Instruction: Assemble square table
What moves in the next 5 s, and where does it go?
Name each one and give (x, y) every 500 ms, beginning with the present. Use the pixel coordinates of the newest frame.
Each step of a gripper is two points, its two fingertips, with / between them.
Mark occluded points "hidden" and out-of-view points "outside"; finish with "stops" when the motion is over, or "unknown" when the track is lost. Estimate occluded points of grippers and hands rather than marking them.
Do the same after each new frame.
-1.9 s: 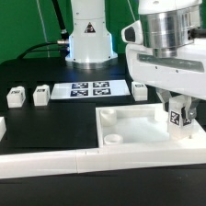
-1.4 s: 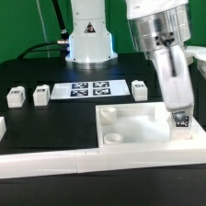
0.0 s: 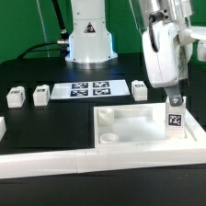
gripper: (183, 90)/(179, 103) (189, 84)/(186, 96) (192, 74)/(202, 83) (172, 80)/(195, 84) (152, 84)/(182, 84) (141, 87)/(171, 85) (137, 88)/(167, 85) (130, 89)/(158, 87) (129, 91)/(156, 89) (129, 91)/(155, 91) (134, 91)/(153, 90)

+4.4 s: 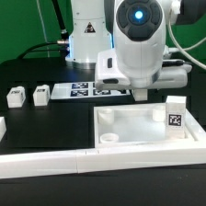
white table leg with tags: (175, 118) (175, 118) (175, 118) (175, 118) (175, 118) (175, 118) (175, 118) (175, 118) (175, 118) (175, 118) (171, 118)
white table leg with tags: (139, 90) (139, 90) (142, 91) (132, 75) (128, 66) (121, 56) (116, 75) (110, 101) (116, 105) (111, 113) (107, 117)
white square tabletop: (145, 126) (145, 126) (145, 126) (145, 126) (145, 126) (145, 126) (145, 126) (145, 126) (145, 126) (145, 126) (140, 126)
gripper: (128, 92)/(154, 91) (134, 90)/(154, 90) (137, 91)/(149, 91) (129, 82)/(142, 82) (121, 70)/(134, 68) (112, 63)/(128, 61) (108, 66)/(125, 65) (102, 102)/(120, 102) (107, 105)/(125, 104) (101, 113)/(119, 113) (96, 120)/(114, 120)

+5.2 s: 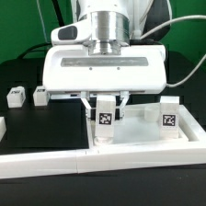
white table leg with tags: (169, 118) (169, 118) (169, 118) (170, 118) (173, 117) (177, 116) (180, 118) stops
white table leg with tags: (105, 119) (105, 119) (105, 118) (105, 118) (108, 118) (111, 117) (113, 119) stops
white square tabletop: (137, 126) (137, 126) (137, 126) (138, 126) (141, 126) (143, 125) (148, 126) stops
gripper: (96, 120)/(114, 120) (86, 121)/(124, 120) (84, 121)/(123, 120) (86, 118)/(127, 115) (91, 119)/(127, 116) (100, 118)/(117, 118) (102, 116)/(110, 121) (102, 114)/(106, 122) (96, 111)/(124, 120) (94, 114)/(133, 114) (104, 114)/(120, 115)

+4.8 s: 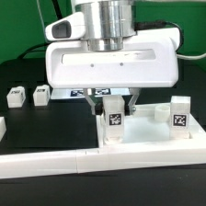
white table leg with tags: (114, 119) (113, 119) (111, 119) (115, 119) (115, 119) (115, 119) (111, 120) (110, 121) (114, 120) stops
gripper: (102, 114)/(125, 114) (103, 114)/(117, 116) (104, 113)/(106, 118) (104, 108)/(127, 113) (98, 113)/(136, 111) (97, 116)/(132, 113) (105, 115)/(120, 115) (110, 115)/(114, 120) (102, 115)/(119, 121) (96, 117)/(126, 120) (99, 119)/(126, 119)

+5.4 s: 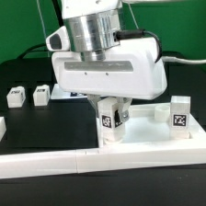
white table leg with tags: (180, 118) (179, 119) (179, 119) (179, 119) (178, 119) (176, 119) (175, 119) (175, 119) (175, 119) (174, 119) (172, 118)
white table leg with tags: (112, 121) (110, 122) (111, 122) (112, 122) (110, 122) (109, 122) (108, 122) (108, 122) (108, 123) (107, 123) (106, 123)
white square tabletop: (148, 126) (148, 126) (147, 127) (147, 127) (146, 127) (145, 127) (144, 127) (144, 127) (144, 127) (143, 127) (141, 126)
gripper: (106, 118)/(119, 120) (112, 118)/(111, 125) (105, 119)/(121, 127) (99, 119)/(134, 120) (107, 120)/(122, 121) (112, 118)/(118, 124) (109, 119)/(112, 127) (96, 120)/(123, 126) (88, 120)/(125, 118) (99, 119)/(115, 120) (103, 116)/(107, 123)

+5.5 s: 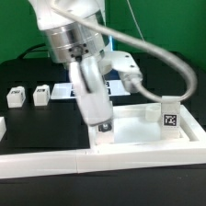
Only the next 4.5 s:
white table leg with tags: (170, 118) (171, 118) (172, 118) (173, 118) (178, 119) (180, 119) stops
white table leg with tags: (104, 123) (104, 123) (104, 123) (104, 123) (110, 123) (113, 123) stops
white square tabletop: (139, 126) (140, 126) (141, 126) (142, 126) (146, 125) stops
gripper: (103, 116)/(106, 125) (93, 123)/(123, 127) (87, 124)/(124, 123) (98, 123)/(112, 125) (110, 121)/(117, 127) (115, 122)/(113, 130) (116, 121)/(112, 131) (124, 99)/(119, 116) (124, 101)/(119, 119) (127, 79)/(140, 89)

